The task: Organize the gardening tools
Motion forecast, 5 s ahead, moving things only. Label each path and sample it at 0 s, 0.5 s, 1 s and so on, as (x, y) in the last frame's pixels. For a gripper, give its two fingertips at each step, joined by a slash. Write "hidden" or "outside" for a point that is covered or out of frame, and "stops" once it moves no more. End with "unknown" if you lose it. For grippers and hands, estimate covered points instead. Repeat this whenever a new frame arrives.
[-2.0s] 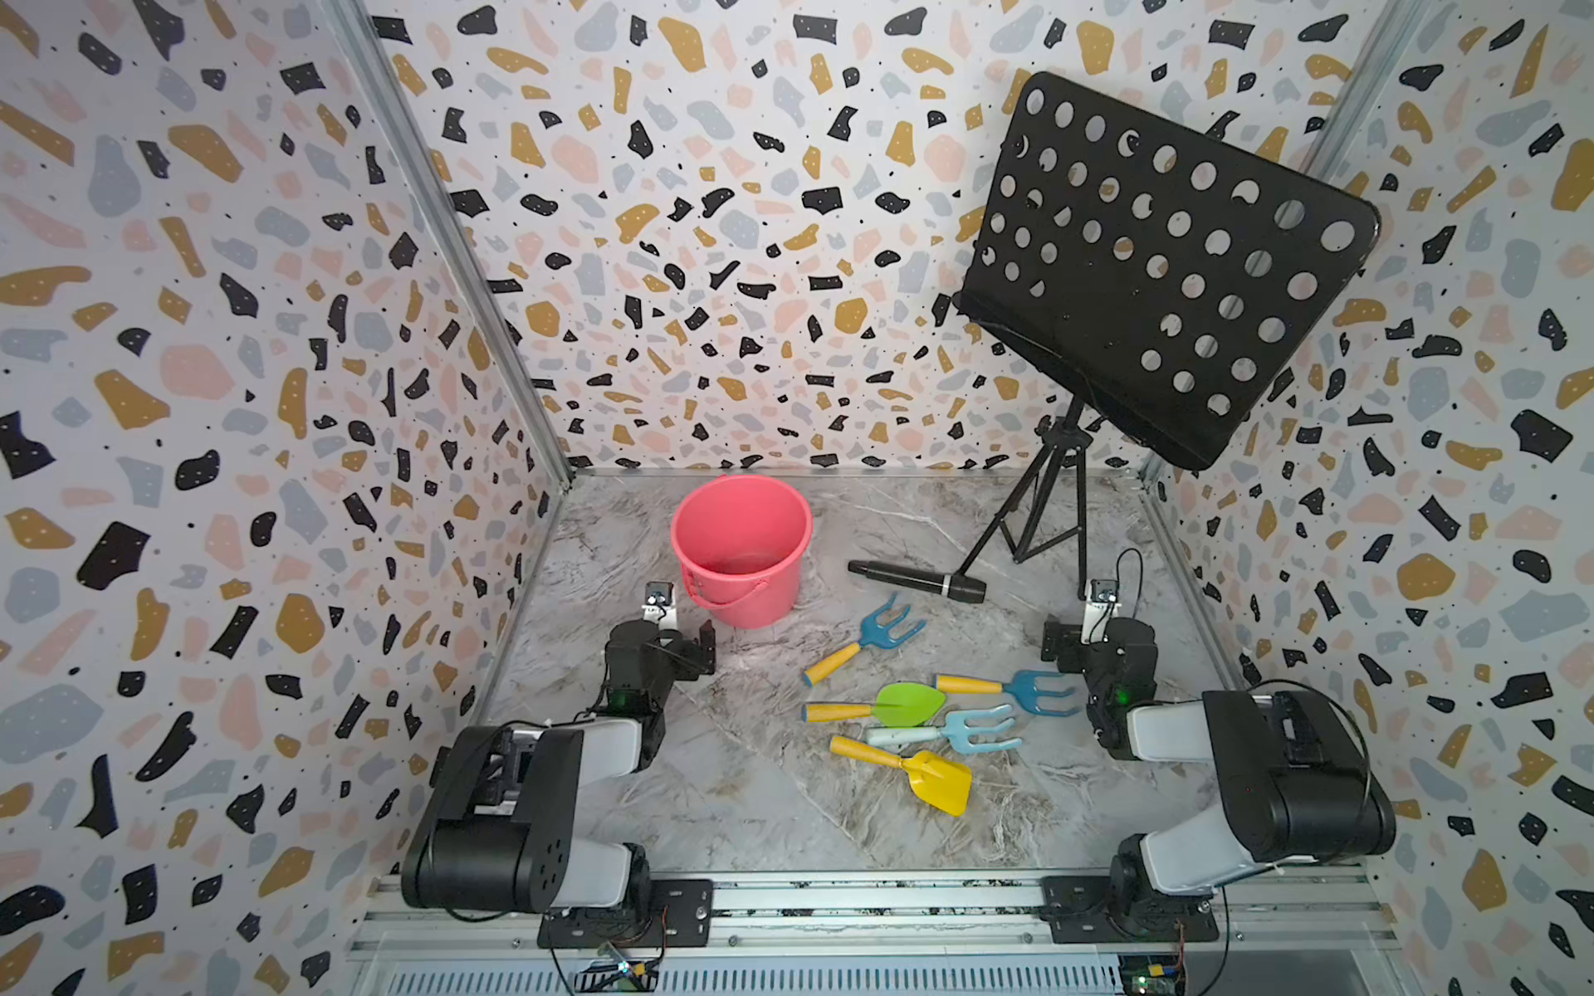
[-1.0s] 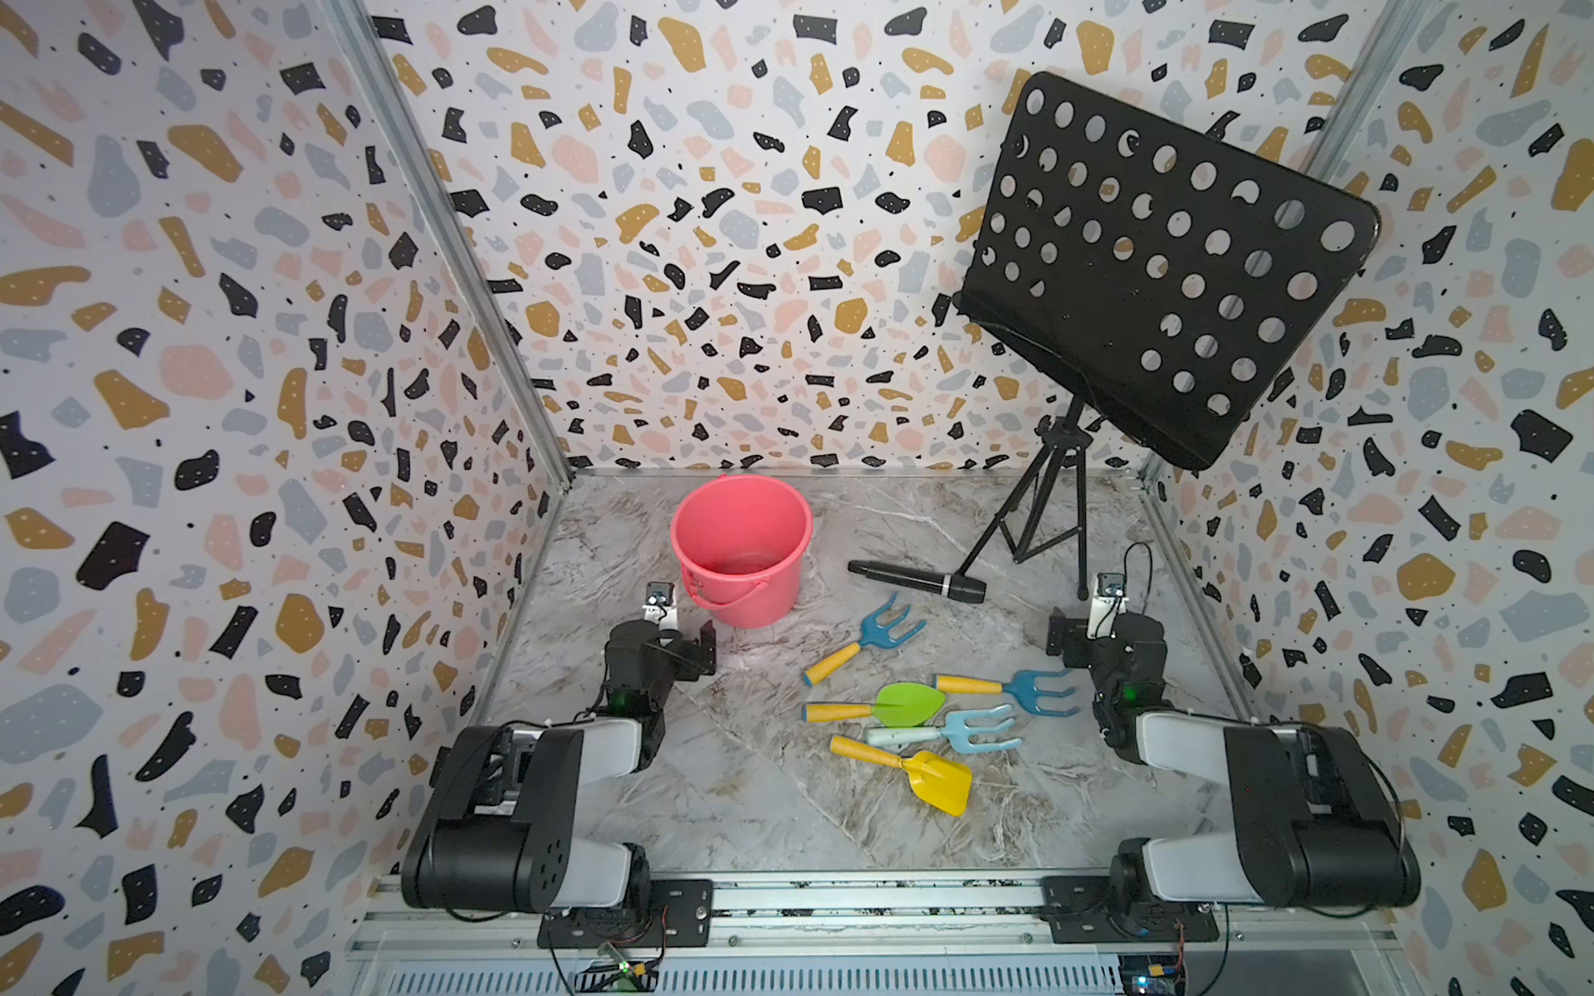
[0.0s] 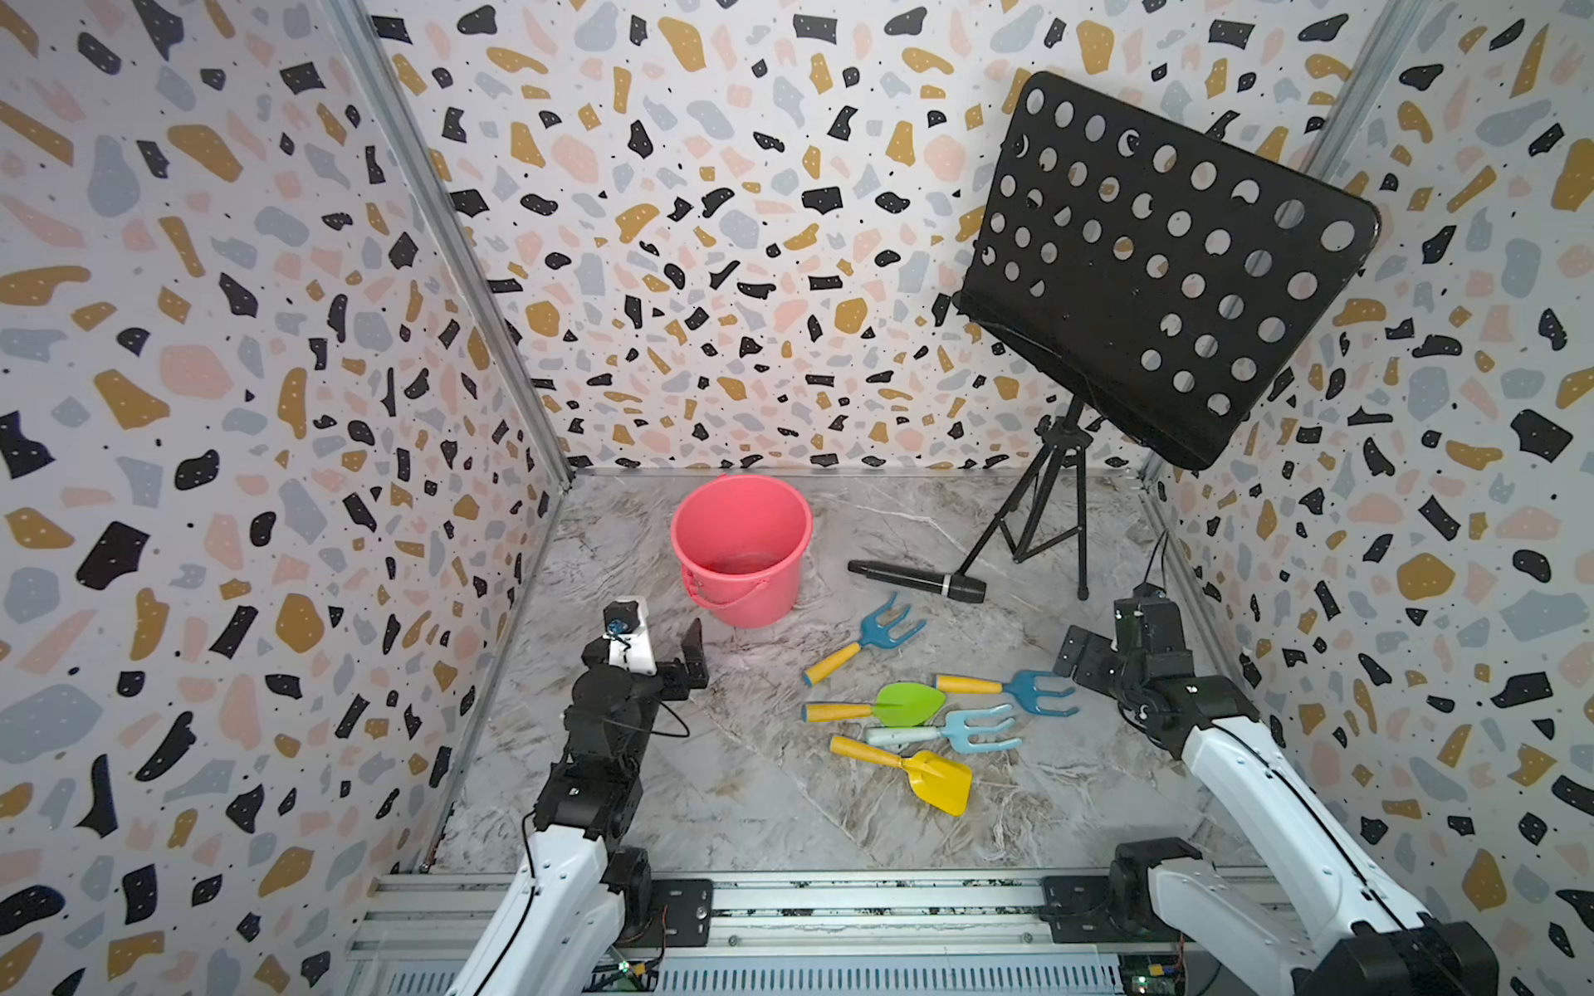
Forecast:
yellow shovel: (909, 772) (909, 772) (909, 772) (909, 772) (909, 772) (909, 772) (911, 776) (912, 769) (908, 732) (899, 672) (871, 600)
robot's left gripper: (629, 625)/(698, 624) (700, 665)/(763, 677) (769, 692)/(826, 728) (801, 732)/(847, 785) (859, 735)/(887, 798) (884, 750)/(897, 800) (886, 753)/(896, 790) (885, 763)/(891, 783) (898, 745)/(903, 759) (871, 687)/(881, 699) (860, 626)/(871, 631)
robot's right gripper: (1064, 646)/(1128, 672) (1055, 670)/(1120, 694) (1052, 657)/(1117, 678) (1049, 656)/(1115, 677) (1052, 652)/(1118, 672) (1054, 655)/(1121, 674) (1053, 655)/(1119, 675) (1051, 655)/(1116, 675) (1051, 649)/(1115, 666) (1040, 635)/(1094, 647) (996, 642)/(1029, 641)

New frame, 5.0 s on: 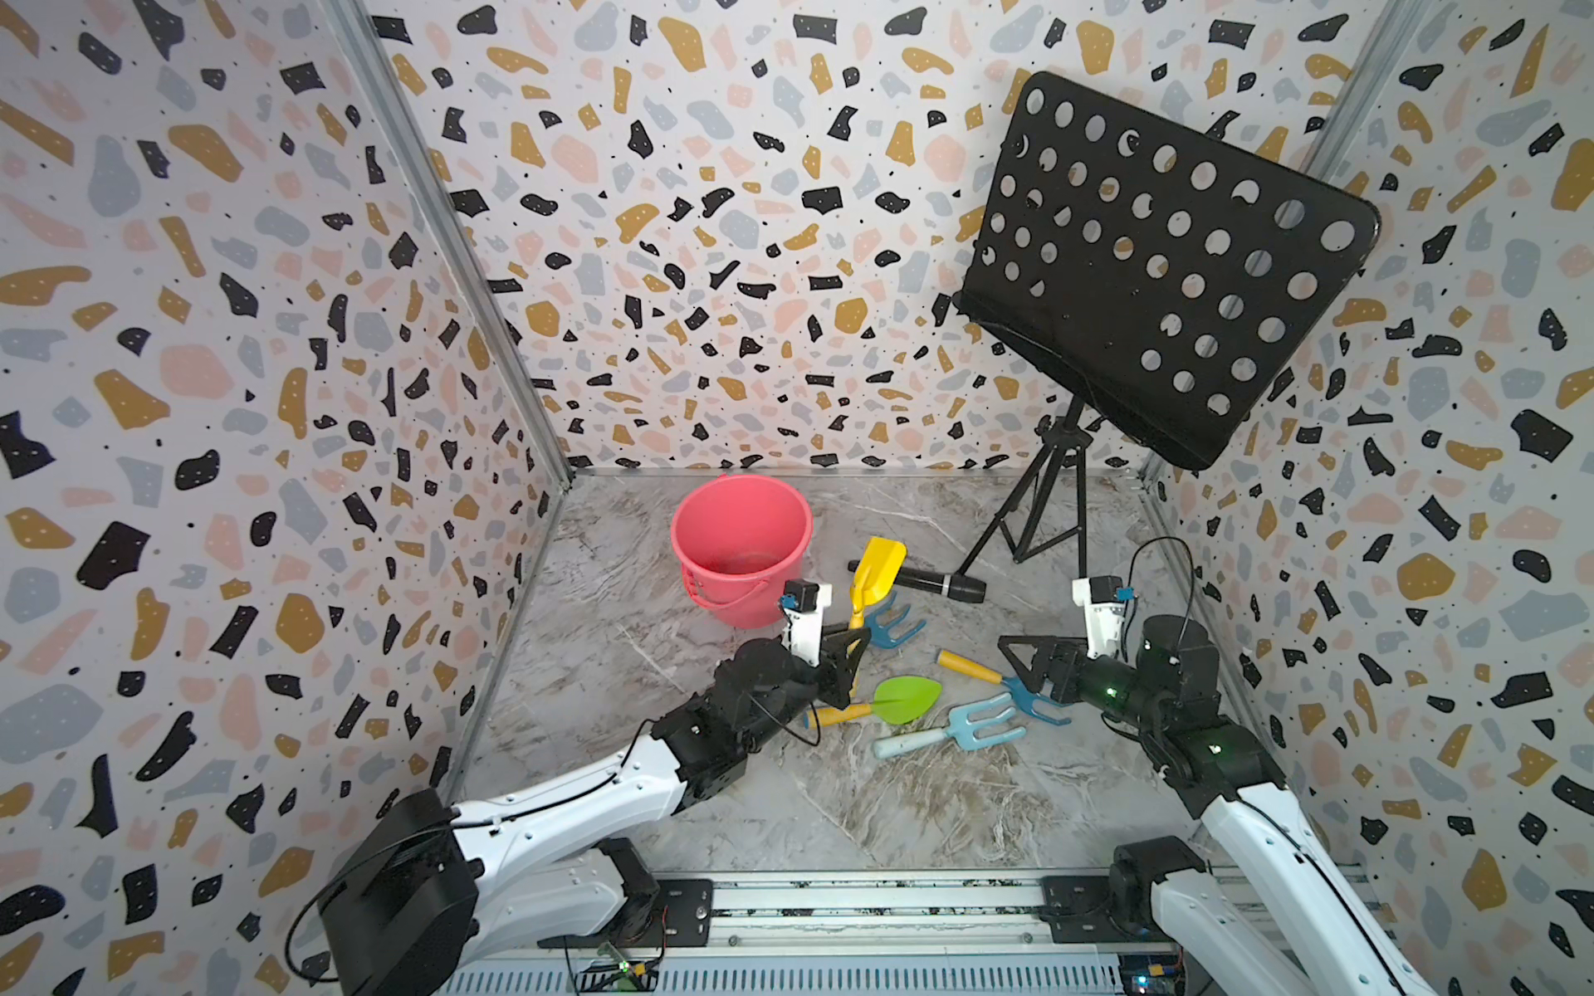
yellow shovel: (869, 600) (902, 598) (905, 586) (907, 581) (908, 574) (911, 581) (895, 585) (886, 587) (880, 590) (843, 536) (794, 488)
robot's left gripper: (858, 629)/(870, 634) (897, 619)/(906, 622) (906, 606)/(914, 609) (911, 606)/(919, 609) (880, 597)/(923, 611) (818, 549)/(885, 562) (830, 562)/(895, 579) (853, 570)/(871, 575) (859, 559)/(861, 560) (822, 514)/(825, 515) (751, 460)/(753, 461)
robot's right gripper: (998, 642)/(1032, 642) (933, 660)/(954, 646) (887, 671)/(907, 652) (877, 658)/(884, 652) (892, 654)/(902, 647) (915, 660)/(926, 650) (915, 661)/(926, 650) (908, 666)/(919, 653) (901, 663)/(927, 636) (914, 659)/(974, 619) (955, 642)/(1025, 622)

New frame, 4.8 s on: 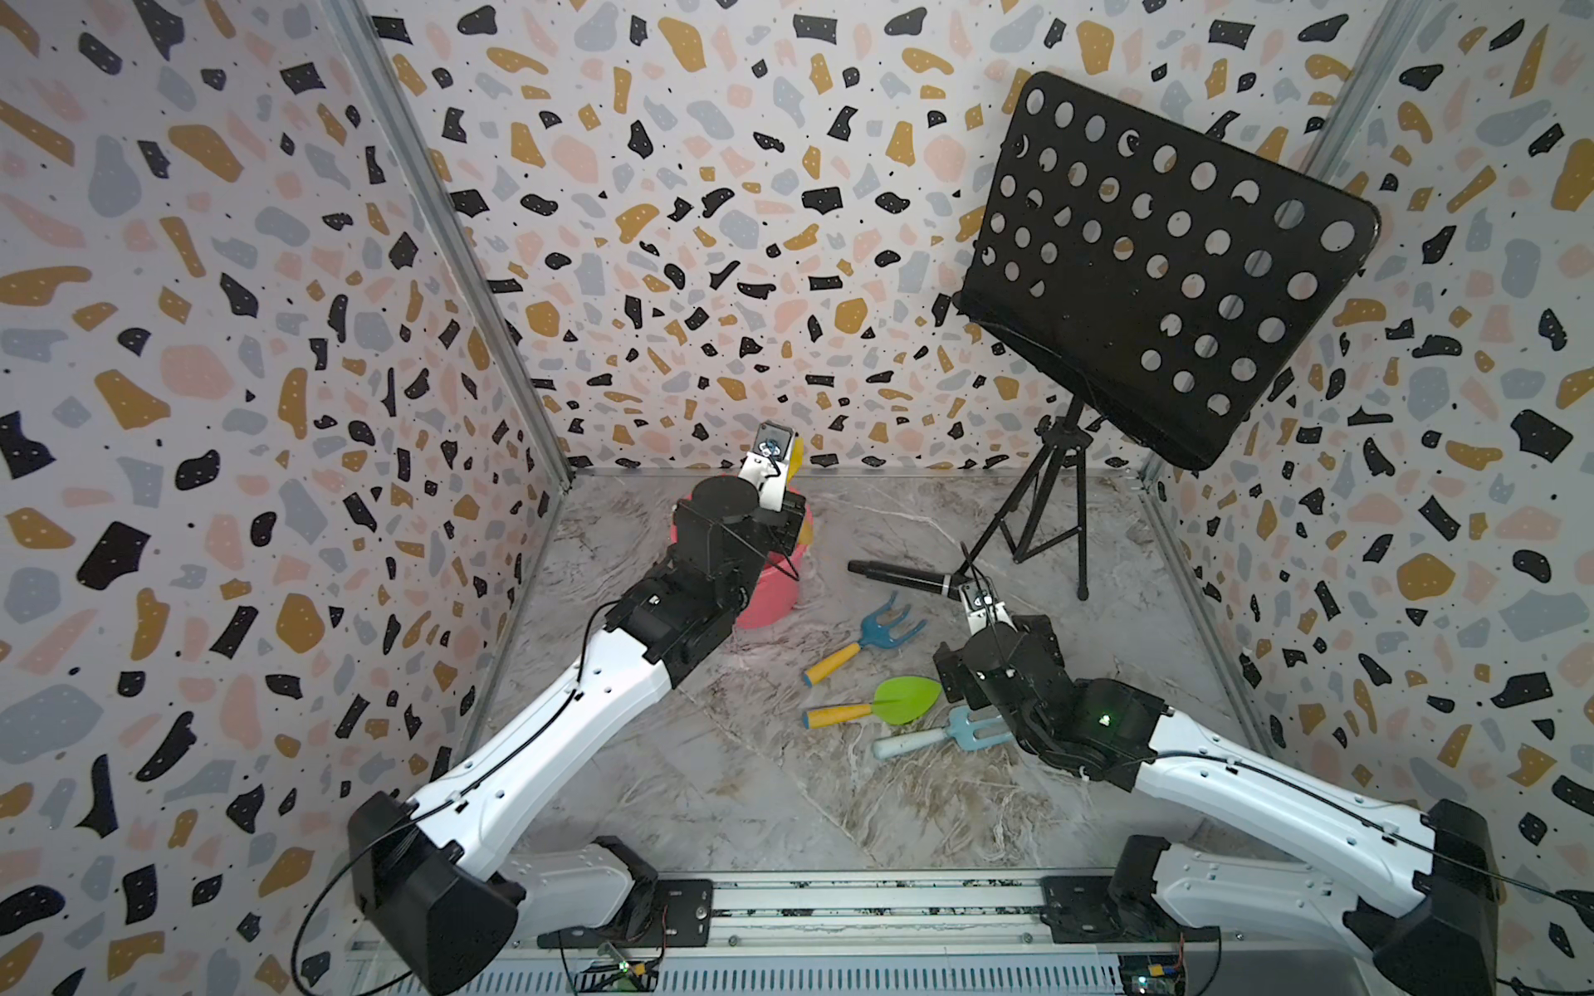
light blue hand fork: (954, 730) (954, 730) (954, 730) (954, 730) (954, 730) (954, 730) (954, 741) (954, 746) (954, 748) (974, 770) (981, 783)
robot's left gripper: (774, 467)/(776, 468) (741, 466)/(743, 467) (757, 504)/(759, 505) (755, 512)/(765, 515) (726, 505)/(788, 517) (704, 507)/(773, 517) (689, 500)/(763, 506) (694, 506)/(767, 512) (695, 513)/(768, 520) (697, 524)/(768, 528) (701, 526)/(771, 529)
robot's right gripper: (944, 645)/(1013, 621) (977, 640)/(1050, 631) (985, 665)/(1051, 662) (963, 722)/(1022, 714) (932, 731)/(992, 718) (907, 719)/(966, 702) (919, 744)/(977, 720) (940, 769)/(1005, 752) (916, 760)/(983, 754) (946, 790)/(999, 784) (967, 795)/(980, 794)

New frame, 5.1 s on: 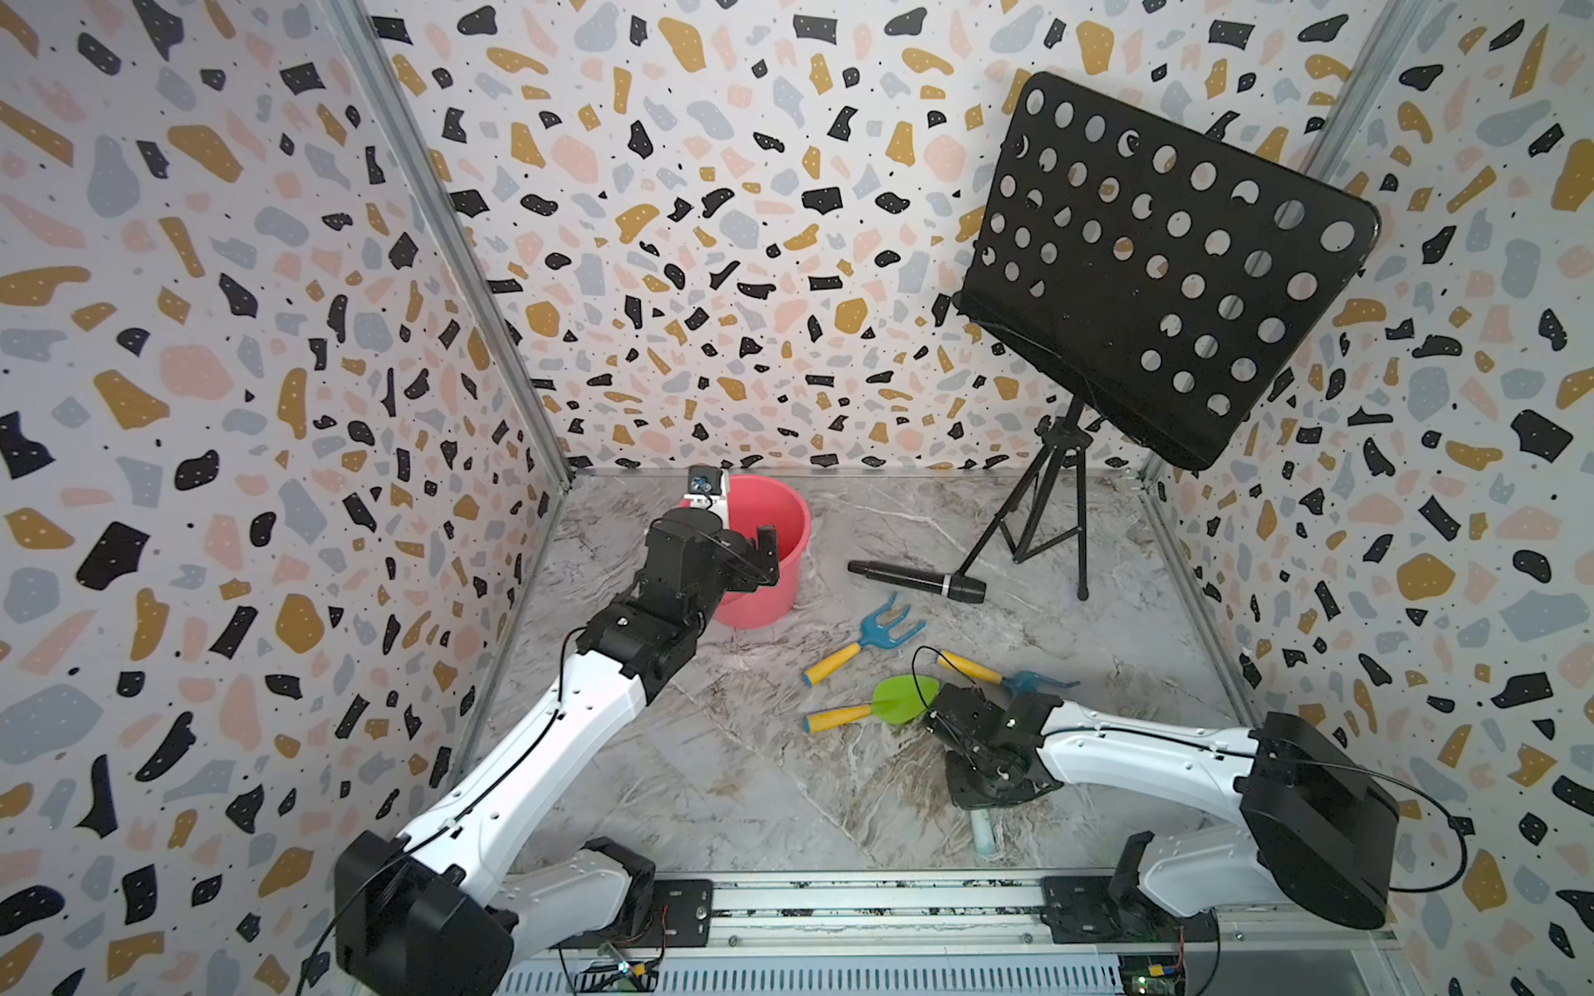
light blue hand fork: (981, 784) (980, 758) (951, 673) (928, 635) (915, 630) (902, 628) (876, 604) (817, 548) (785, 548) (752, 548) hidden
robot's left gripper: (701, 526)/(771, 529) (721, 537)/(788, 538) (779, 570)/(835, 567) (831, 604)/(879, 611) (864, 600)/(893, 608) (879, 593)/(881, 594) (858, 575)/(860, 576) (786, 505)/(789, 506) (738, 461)/(741, 462) (743, 473)/(745, 474) (746, 499)/(749, 500)
robot's right gripper: (966, 795)/(980, 794) (978, 774)/(991, 772) (957, 703)/(970, 698) (927, 673)/(939, 666) (903, 668)/(915, 661) (900, 667)/(911, 660) (886, 672)/(942, 644) (921, 663)/(987, 646) (941, 660)/(1009, 650) (955, 659)/(1025, 653) (972, 661)/(1043, 661)

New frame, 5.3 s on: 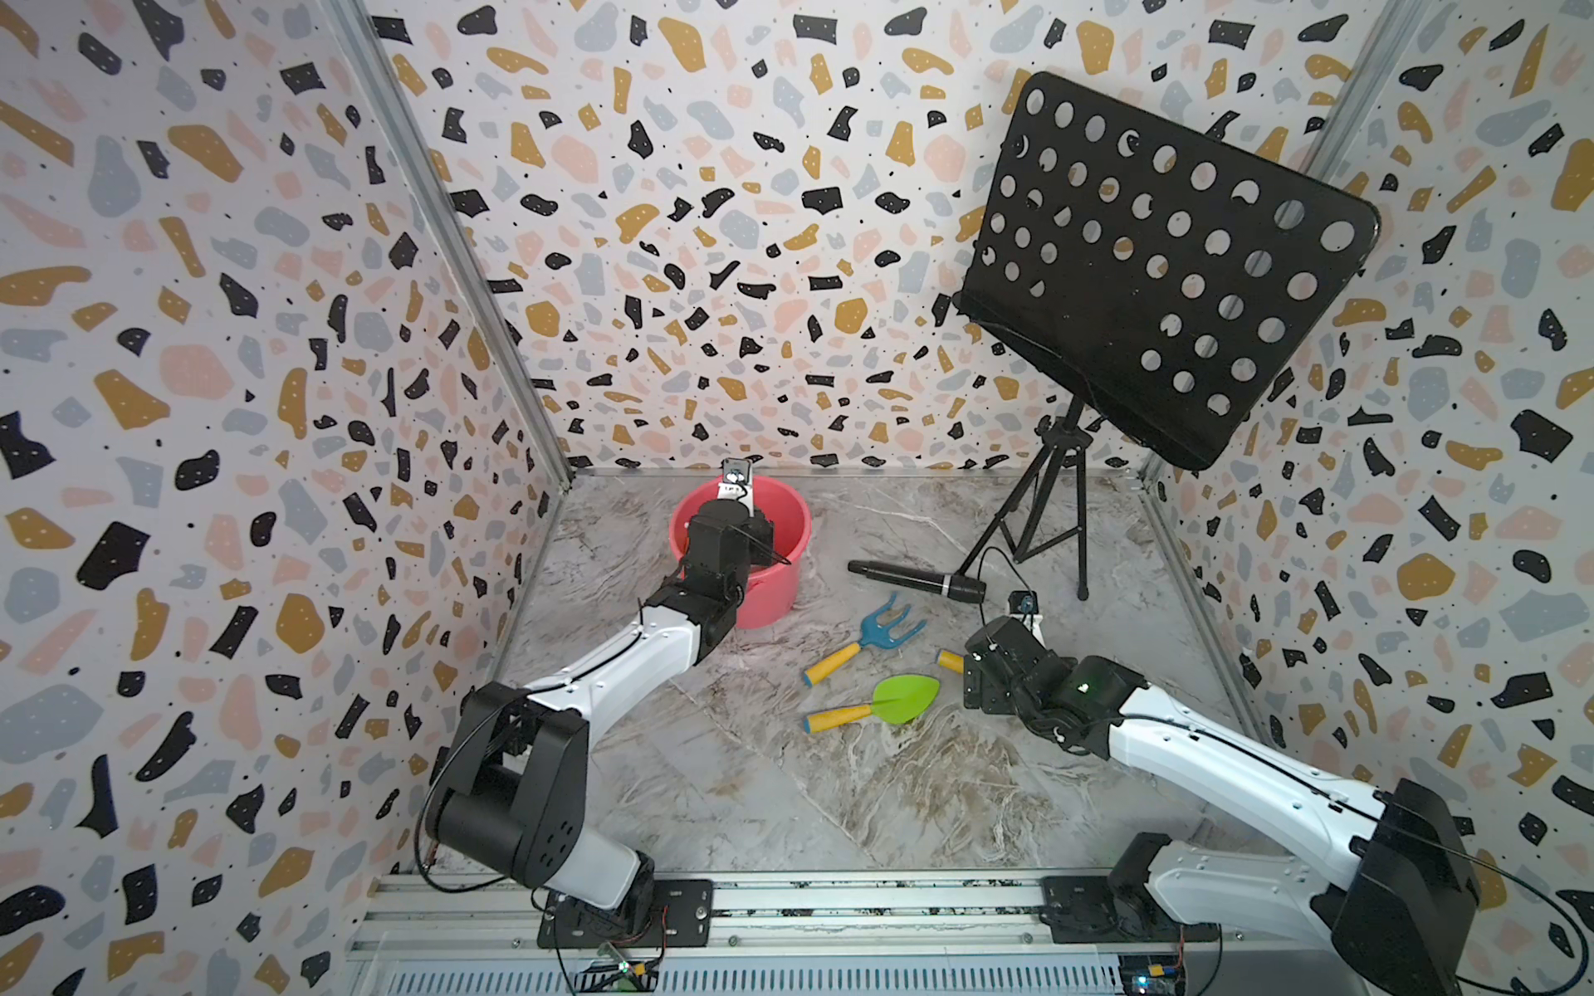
green trowel with yellow handle: (879, 705) (879, 705) (879, 705) (879, 705) (878, 710) (878, 714) (883, 712) (888, 711) (892, 705) (905, 662) (901, 639)
robot's left gripper: (737, 502)/(752, 504) (706, 499)/(767, 502) (675, 505)/(747, 501) (647, 514)/(724, 506) (641, 520)/(718, 511) (640, 520)/(717, 510) (639, 521)/(716, 509) (642, 524)/(718, 513) (664, 538)/(737, 531) (736, 566)/(796, 562) (822, 597)/(868, 603)
robot's right gripper: (974, 672)/(1042, 674) (935, 691)/(994, 682) (874, 697)/(928, 677) (843, 690)/(893, 666) (827, 715)/(873, 682) (861, 755)/(909, 712) (877, 766)/(924, 733) (886, 771)/(913, 755) (912, 763)/(927, 755) (921, 724)/(936, 715) (909, 699)/(923, 689)

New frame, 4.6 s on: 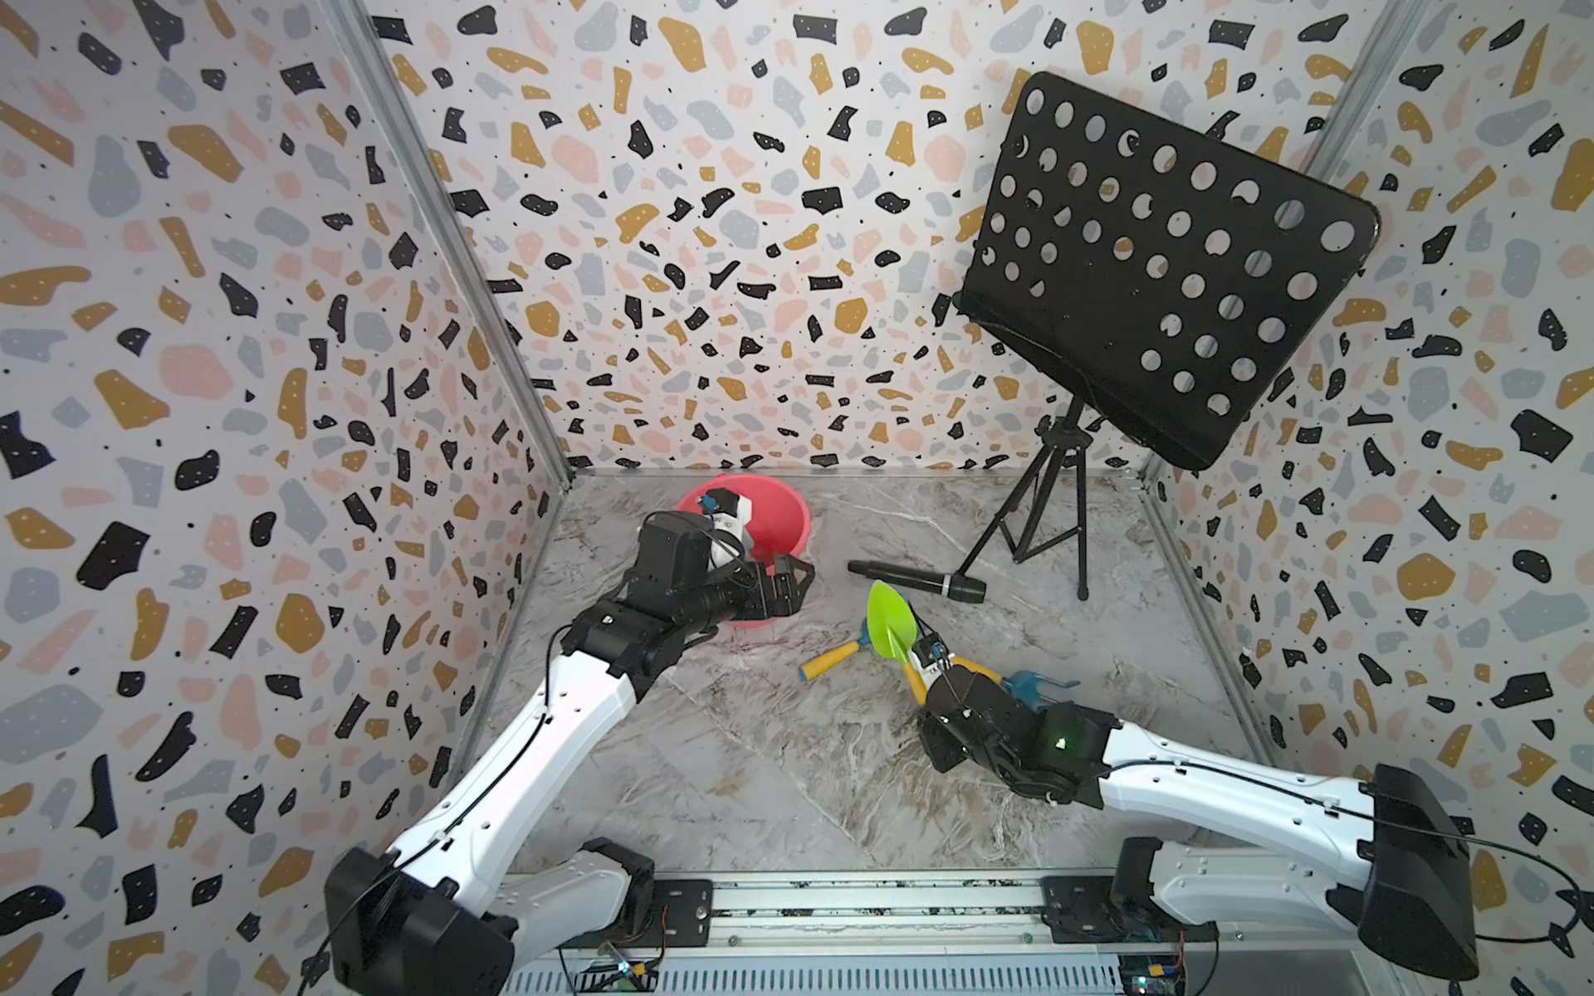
green trowel with yellow handle: (907, 650) (899, 635) (893, 628) (883, 621) (822, 566) (757, 492) hidden hidden hidden hidden hidden
robot's left gripper: (757, 576)/(815, 573) (838, 601)/(880, 608) (862, 608)/(883, 612) (869, 605)/(870, 605) (809, 549)/(811, 549) (726, 474)/(727, 474) (724, 452)/(725, 452) (739, 465)/(740, 465) (752, 483)/(754, 483) (755, 498)/(762, 501) (732, 495)/(780, 509)
robot's right gripper: (917, 713)/(932, 704) (909, 700)/(923, 690) (899, 693)/(914, 683) (894, 694)/(918, 677) (899, 687)/(956, 659) (930, 672)/(996, 652) (942, 671)/(1010, 655) (950, 670)/(1019, 655) stops

